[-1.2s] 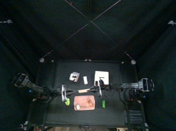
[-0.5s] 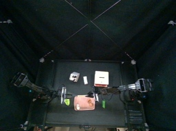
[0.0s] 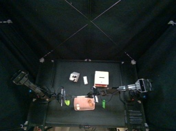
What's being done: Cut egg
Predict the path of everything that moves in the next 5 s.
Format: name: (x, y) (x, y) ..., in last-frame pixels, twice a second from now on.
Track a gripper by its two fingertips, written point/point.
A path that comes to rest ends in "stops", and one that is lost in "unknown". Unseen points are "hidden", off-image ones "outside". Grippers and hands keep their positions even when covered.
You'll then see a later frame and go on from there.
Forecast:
toy knife: (80, 97) (78, 102) (75, 106) stops
robot's left gripper: (73, 96)/(73, 99) (72, 100)/(72, 104) (71, 105)/(70, 108) stops
robot's right gripper: (86, 98)/(86, 98) (85, 103)/(84, 102) (82, 107)/(82, 106) (81, 107)/(81, 106) stops

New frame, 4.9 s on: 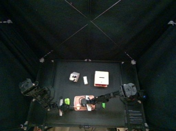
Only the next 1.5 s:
white egg half: (78, 105) (77, 100) (77, 101) (77, 103)

